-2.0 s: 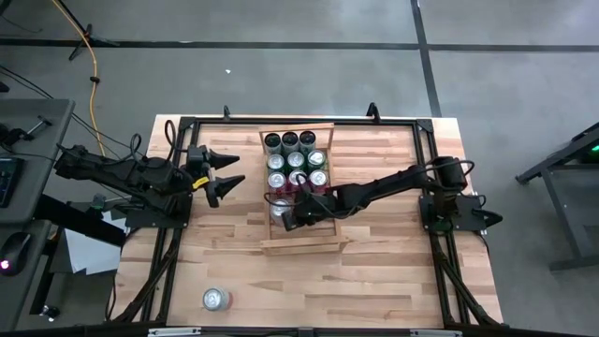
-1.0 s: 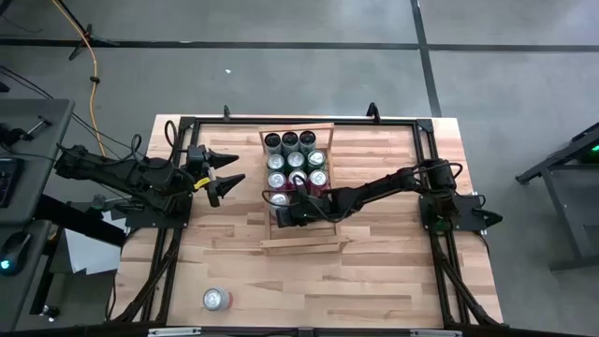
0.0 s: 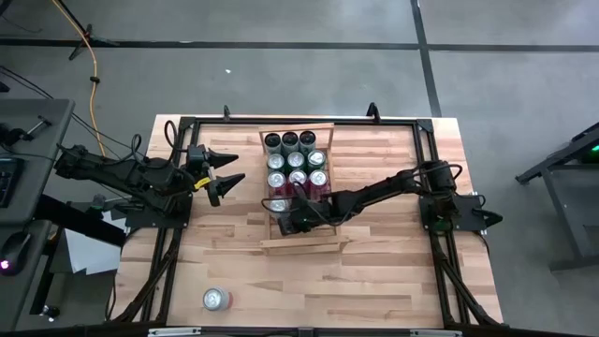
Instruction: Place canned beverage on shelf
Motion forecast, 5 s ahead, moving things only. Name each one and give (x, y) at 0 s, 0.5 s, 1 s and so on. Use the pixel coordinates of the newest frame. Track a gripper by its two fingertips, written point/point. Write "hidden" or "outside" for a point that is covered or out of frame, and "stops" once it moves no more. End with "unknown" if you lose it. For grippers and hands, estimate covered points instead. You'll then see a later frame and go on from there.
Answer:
robot's right gripper: (286, 228)/(286, 228) (282, 225)/(282, 225) (280, 226)/(280, 226) (278, 223)/(278, 223) (279, 219)/(279, 219) (280, 221)/(280, 221) (291, 223)/(291, 223) (318, 214)/(318, 214) (347, 213)/(347, 213) (344, 214)/(344, 214) (340, 177)/(340, 176)

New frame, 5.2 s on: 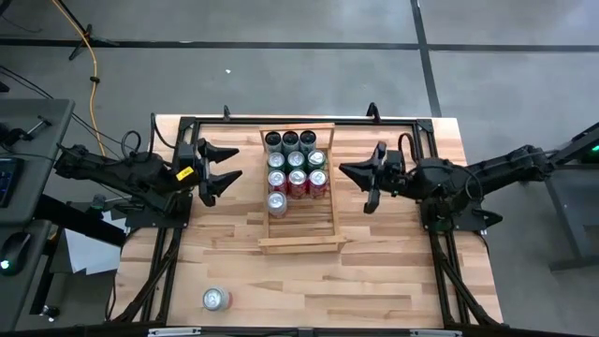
robot's left gripper: (239, 151)/(242, 171) (245, 155)/(250, 177) (245, 154)/(250, 177) (245, 154)/(250, 177) (243, 156)/(247, 175) (220, 206)/(229, 224) (196, 267)/(213, 280) (198, 286)/(218, 297) (200, 291)/(220, 304) (203, 290)/(223, 304) (206, 290)/(224, 305)
robot's right gripper: (340, 166)/(340, 166) (336, 167)/(341, 153) (335, 171)/(342, 150) (335, 175)/(341, 152) (334, 178)/(340, 155) (334, 178)/(340, 156) (335, 179)/(341, 157) (335, 181)/(341, 159) stops

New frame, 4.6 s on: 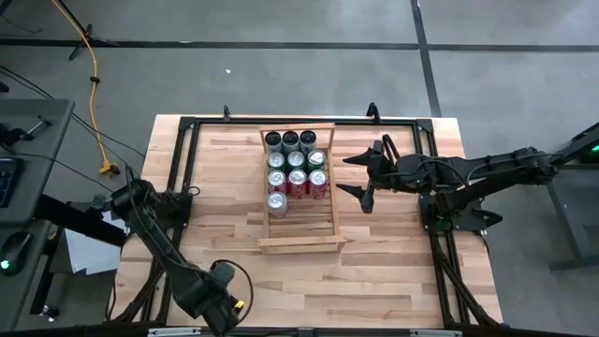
silver and red can: hidden hidden hidden hidden hidden (230, 242) (255, 218) (275, 190) (283, 198) (281, 187) (283, 185)
robot's left gripper: (204, 290)/(223, 304) (206, 290)/(224, 305) (205, 295)/(223, 310) (206, 295)/(224, 310) (208, 296)/(221, 309) (205, 265)/(217, 281) (236, 197)/(239, 217) (269, 176)/(260, 195) (279, 182)/(269, 198) (276, 168)/(274, 189) (277, 169)/(277, 191)
robot's right gripper: (337, 184)/(342, 161) (337, 184)/(342, 161) (337, 184)/(343, 162) (337, 184)/(343, 162) (337, 185)/(343, 162) (337, 184)/(343, 163) (331, 184)/(332, 165) (300, 204)/(301, 180) (285, 206)/(284, 181) (282, 198)/(282, 173) (284, 198)/(284, 174)

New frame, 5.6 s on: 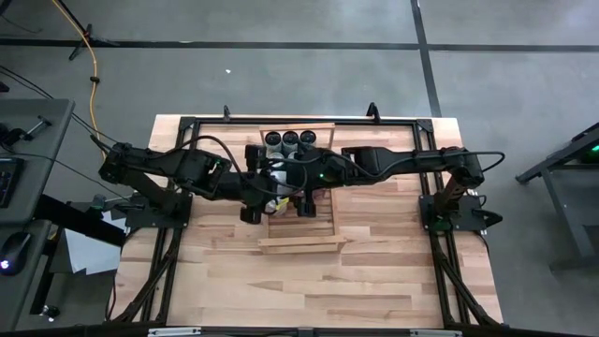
silver and red can: (285, 183) (285, 183) (311, 187) (328, 186) (300, 189) (290, 192) (282, 188) (272, 187) (280, 195) stops
robot's left gripper: (277, 169)/(276, 191) (277, 169)/(275, 196) (254, 171)/(259, 196) (266, 169)/(272, 187) (288, 169)/(294, 188) (291, 173)/(295, 190) (285, 171)/(290, 187) (273, 169)/(278, 186) (287, 182)/(288, 200) (288, 176)/(289, 194) (289, 183)/(287, 201)
robot's right gripper: (282, 197)/(283, 172) (285, 194)/(285, 174) (328, 202)/(329, 184) (322, 195)/(327, 184) (292, 196)/(298, 181) (284, 201)/(290, 185) (284, 203)/(292, 181) (293, 200)/(298, 178) (293, 204)/(294, 181) (293, 208)/(294, 185) (290, 212)/(289, 188)

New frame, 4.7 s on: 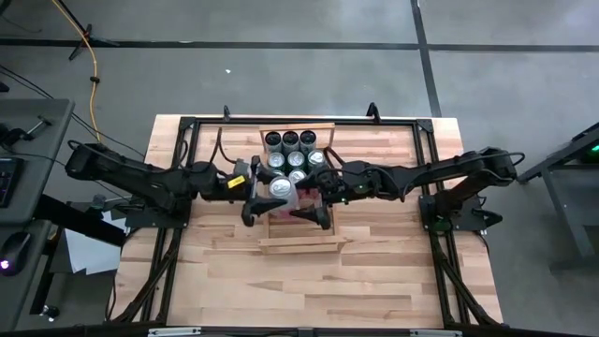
silver and red can: (284, 198) (285, 196) (285, 195) (295, 200) (306, 206) (312, 210) (302, 210) (300, 209) (303, 201) (308, 191) (307, 194)
robot's left gripper: (289, 180)/(288, 199) (290, 178)/(288, 197) (290, 176)/(289, 194) (288, 167)/(288, 193) (264, 155)/(267, 179) (257, 152)/(261, 173) (255, 147)/(261, 167) (255, 147)/(261, 167) (255, 147)/(261, 167) (284, 172)/(289, 192) (301, 178)/(304, 198)
robot's right gripper: (290, 211)/(291, 188) (289, 211)/(289, 187) (288, 203)/(289, 187) (291, 203)/(292, 188) (317, 216)/(319, 200) (315, 215)/(318, 202) (303, 218)/(307, 206) (301, 216)/(304, 204) (305, 209)/(307, 196) (310, 196)/(312, 183) (310, 203)/(310, 189)

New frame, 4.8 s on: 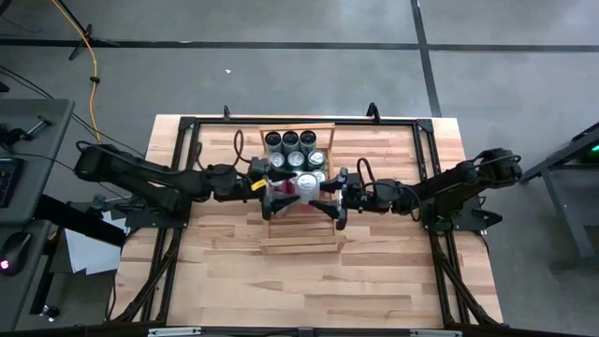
silver and red can: (307, 193) (306, 196) (306, 197) (297, 194) (292, 205) (293, 206) (295, 207) (296, 210) stops
robot's left gripper: (296, 175)/(300, 196) (304, 178)/(306, 198) (304, 182)/(305, 196) (295, 179)/(297, 193) (288, 191)/(291, 200) (290, 190)/(292, 202) (304, 203)/(303, 219) (307, 201)/(304, 217) (305, 203)/(300, 217) stops
robot's right gripper: (310, 199)/(311, 185) (310, 204)/(310, 190) (310, 205)/(310, 190) (311, 205)/(311, 189) (311, 207)/(312, 186) (310, 206)/(305, 184) (312, 211)/(303, 191) (318, 216)/(304, 199) (322, 218)/(306, 204) (316, 214)/(301, 200) (310, 214)/(295, 201)

